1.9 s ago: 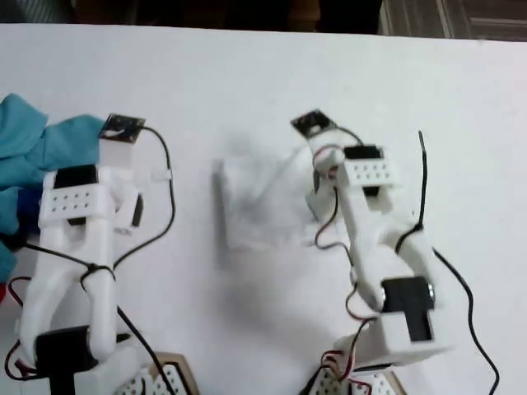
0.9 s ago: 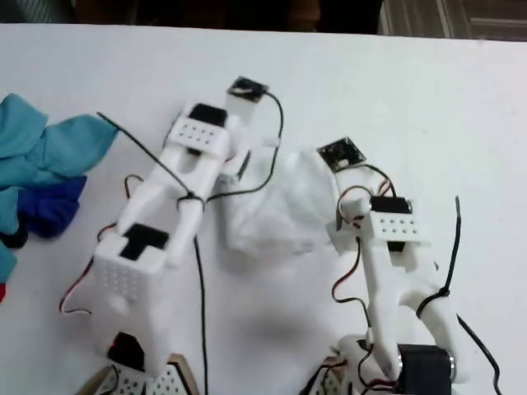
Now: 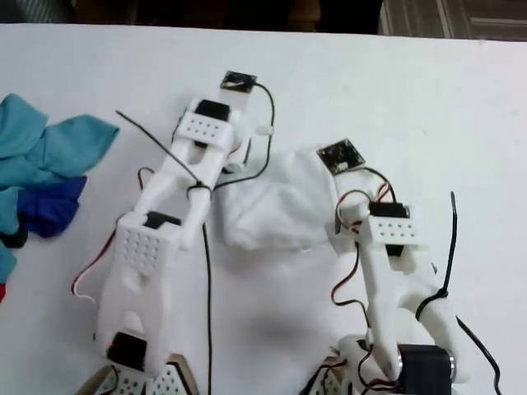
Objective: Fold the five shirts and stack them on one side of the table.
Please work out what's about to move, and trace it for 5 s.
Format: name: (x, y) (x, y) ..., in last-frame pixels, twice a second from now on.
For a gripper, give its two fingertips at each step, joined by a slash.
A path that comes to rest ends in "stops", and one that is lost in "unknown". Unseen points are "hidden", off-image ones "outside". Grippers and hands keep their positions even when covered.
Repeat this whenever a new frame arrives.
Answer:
left gripper: (217, 170)/(227, 173) (215, 170)/(226, 173) (214, 170)/(225, 173) (214, 170)/(225, 173) (213, 154)/(224, 156) (215, 169)/(226, 172) (217, 203)/(228, 206) (223, 225)/(233, 230) (226, 235)/(236, 240) (226, 237)/(236, 242) (194, 224)/(204, 230)
right gripper: (337, 240)/(347, 236) (338, 237)/(348, 233) (309, 236)/(318, 231) (317, 243)/(327, 238) (349, 205)/(361, 202) (341, 174)/(352, 172) (328, 159)/(341, 156) (319, 165)/(335, 163) (319, 165)/(336, 162) (324, 150)/(343, 147) (322, 161)/(341, 158)

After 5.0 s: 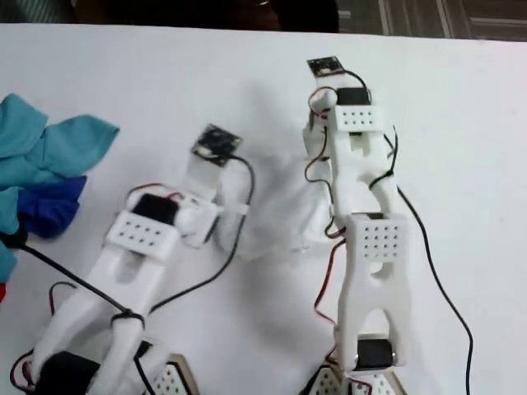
white shirt: (278, 204) (278, 204) (278, 204) (279, 204) (281, 204) (287, 200) (315, 182) (377, 150) (424, 145) (426, 140) (429, 143)
left gripper: (194, 224)/(204, 230) (146, 225)/(157, 227) (146, 234)/(157, 236) (146, 235)/(157, 237) (146, 235)/(157, 237) (146, 235)/(157, 237) (146, 235)/(157, 237) (146, 235)/(157, 237) (145, 235)/(157, 237) (143, 235)/(154, 237) (135, 235)/(147, 238)
right gripper: (322, 161)/(341, 158) (324, 149)/(348, 146) (321, 179)/(356, 174) (308, 188)/(348, 181) (318, 197)/(357, 193) (326, 194)/(347, 192) (358, 174)/(370, 174) (422, 145)/(432, 144) (463, 152)/(474, 150) (465, 146)/(479, 145) (474, 146)/(497, 145)

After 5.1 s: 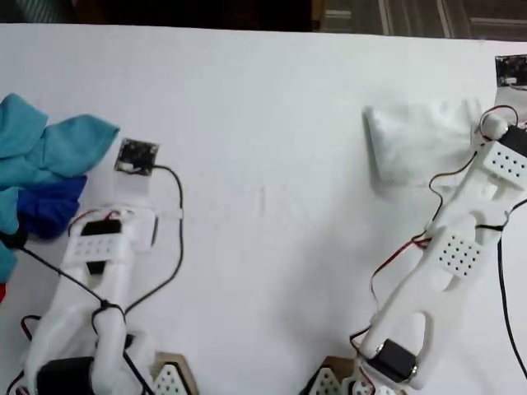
teal printed shirt: (37, 165) (37, 165) (37, 165) (37, 165) (37, 165) (47, 166) (99, 173) (150, 180) (197, 194) (182, 215) (167, 224)
dark blue shirt: (44, 200) (44, 200) (44, 200) (44, 200) (44, 200) (46, 200) (51, 202) (56, 203) (60, 204) stops
left gripper: (133, 235)/(145, 238) (63, 207)/(79, 207) (0, 231)/(20, 229) (0, 238)/(16, 235) (0, 245)/(12, 242) (13, 247)/(21, 244) (76, 232)/(84, 232) (140, 218)/(148, 220) (207, 219)/(215, 224) (157, 234)/(165, 239) (76, 250)/(85, 254)
right gripper: (478, 146)/(501, 146) (475, 147)/(498, 147) (483, 129)/(505, 129) (455, 150)/(476, 147) (427, 170)/(447, 166) (407, 188)/(426, 182) (423, 193)/(442, 190) (439, 198)/(458, 198) (447, 206)/(466, 208) (399, 208)/(418, 208) (295, 217)/(315, 208)

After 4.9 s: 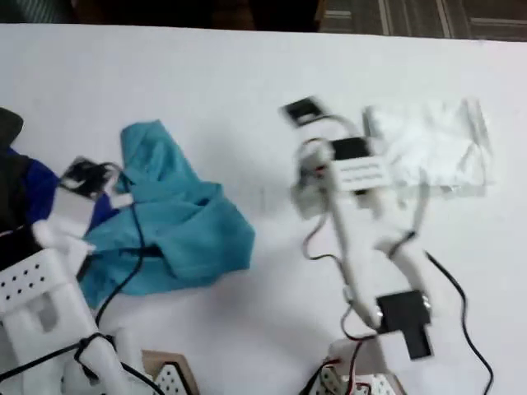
teal printed shirt: (168, 224) (161, 223) (155, 222) (152, 222) (151, 220) (161, 203) (210, 178) (253, 195) (268, 208) stops
left gripper: (79, 249)/(88, 253) (65, 258)/(74, 260) (55, 263)/(64, 265) (54, 263)/(63, 264) (57, 258)/(66, 258) (82, 222)/(91, 223) (122, 177)/(130, 181) (155, 210)/(163, 216) (170, 243)/(180, 254) (170, 237)/(193, 259) (193, 247)/(212, 267)
right gripper: (306, 212)/(326, 204) (249, 236)/(268, 224) (211, 252)/(229, 238) (205, 255)/(217, 245) (210, 242)/(218, 235) (255, 185)/(263, 179) (343, 137)/(353, 133) (392, 149)/(403, 147) (395, 184)/(405, 182) (388, 198)/(398, 196) (388, 198)/(398, 196)

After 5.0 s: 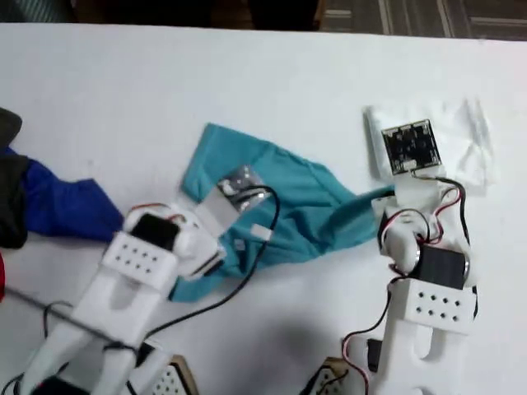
left gripper: (193, 247)/(212, 267) (206, 253)/(215, 263) (207, 244)/(215, 253) (209, 235)/(216, 243) (210, 226)/(217, 233) (210, 226)/(217, 233) (207, 224)/(215, 231) (203, 227)/(214, 239) (196, 221)/(213, 238) (183, 226)/(202, 247) (176, 239)/(194, 257)
right gripper: (388, 198)/(398, 196) (388, 198)/(398, 196) (388, 194)/(398, 192) (389, 190)/(399, 188) (390, 186)/(399, 184) stops

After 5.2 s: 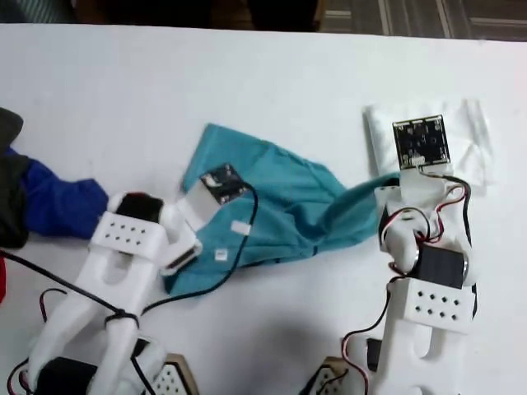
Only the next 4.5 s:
teal printed shirt: (268, 208) (268, 208) (269, 207) (277, 193) (303, 156) (303, 170) (297, 197) (289, 218) (275, 216) (275, 216)
left gripper: (177, 244)/(193, 260) (187, 250)/(193, 257) (189, 227)/(195, 234) (177, 189)/(185, 196) (150, 153)/(158, 160) (153, 175)/(160, 182) (162, 211)/(169, 217) (163, 237)/(170, 243) (128, 223)/(137, 228) (126, 221)/(134, 226)
right gripper: (391, 184)/(401, 182) (391, 183)/(401, 182) (397, 171)/(407, 169) (427, 110)/(438, 109) (490, 51)/(502, 50) (451, 93)/(466, 92) (386, 160)/(405, 158) (336, 209)/(360, 206) (346, 188)/(380, 184) (332, 192)/(368, 188)

